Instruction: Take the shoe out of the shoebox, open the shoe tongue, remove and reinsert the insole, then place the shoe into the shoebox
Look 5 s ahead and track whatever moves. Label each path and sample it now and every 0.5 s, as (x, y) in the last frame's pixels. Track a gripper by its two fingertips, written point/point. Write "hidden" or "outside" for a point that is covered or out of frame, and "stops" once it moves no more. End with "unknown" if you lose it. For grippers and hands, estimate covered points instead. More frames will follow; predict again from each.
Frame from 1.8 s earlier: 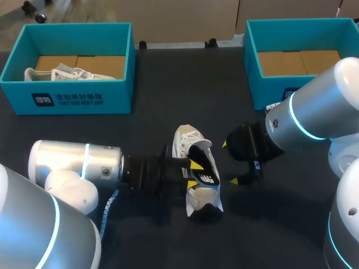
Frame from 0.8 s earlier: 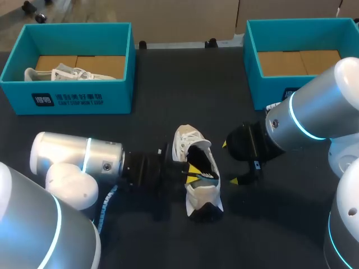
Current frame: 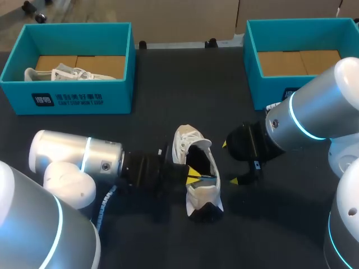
robot's left gripper: (200, 177)/(200, 178) (201, 172)/(199, 181) (197, 164)/(194, 178) (195, 157)/(188, 181) (195, 147)/(182, 177) (192, 136)/(174, 164) (193, 135)/(171, 160) (194, 134)/(171, 159) (194, 136)/(170, 159) (191, 132)/(163, 151) (191, 121)/(161, 136)
robot's right gripper: (233, 180)/(226, 149) (233, 180)/(226, 149) (233, 180)/(226, 149) (233, 180)/(226, 149) (233, 180)/(226, 149) (233, 180)/(226, 149) (233, 180)/(227, 149) (247, 172)/(241, 142) (271, 161)/(262, 132) (292, 153)/(281, 124) (294, 153)/(283, 124)

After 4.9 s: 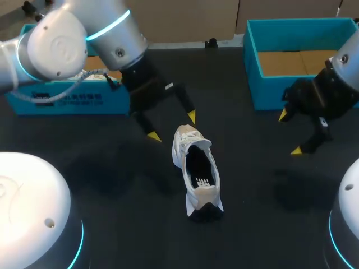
robot's left gripper: (192, 123)/(162, 139) (187, 127)/(167, 135) (184, 139)/(183, 139) (190, 154)/(189, 154) (197, 161)/(197, 162) (197, 162)/(196, 162) (200, 170)/(199, 170) (201, 175)/(200, 175) (201, 180)/(201, 180) (207, 183)/(206, 183) (206, 191)/(205, 191)

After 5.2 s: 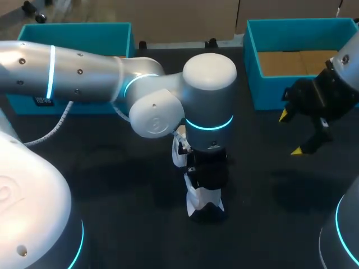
robot's left gripper: (207, 189)/(206, 189) (207, 196)/(206, 196) (206, 196)/(206, 196) (202, 178)/(201, 178) (201, 166)/(200, 166) (211, 164)/(189, 172) (211, 161)/(183, 171) (210, 149)/(181, 159) (208, 133)/(178, 142) (197, 140)/(184, 144) (199, 154)/(188, 157)

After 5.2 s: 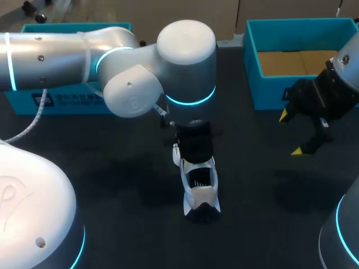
robot's left gripper: (199, 158)/(189, 160) (200, 160)/(191, 161) (200, 158)/(192, 160) (202, 158)/(191, 163) (202, 146)/(177, 165) (197, 147)/(173, 167) (197, 152)/(184, 181) (191, 163)/(194, 196) (196, 177)/(199, 209) (203, 189)/(206, 220) (204, 202)/(206, 217)

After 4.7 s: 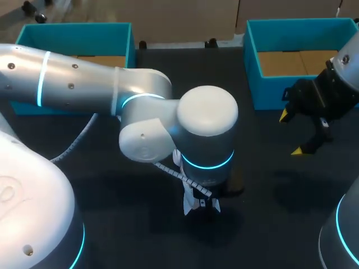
white sneaker: (196, 171) (197, 169) (190, 156) (179, 128) (169, 105) (159, 89) (145, 75) (114, 67) (83, 59) (59, 48) (47, 33)
black insole with white logo: hidden hidden (187, 150) (181, 131) (171, 108) (161, 92) (153, 79) hidden hidden hidden hidden
robot's left gripper: (204, 193)/(207, 222) (204, 208)/(205, 215) (197, 203)/(198, 209) (194, 173)/(196, 179) (187, 154)/(190, 160) (183, 140)/(185, 145) (154, 115)/(156, 120) (118, 102)/(119, 107) (81, 95)/(82, 99) (51, 80)/(52, 84) (42, 66)/(41, 70)

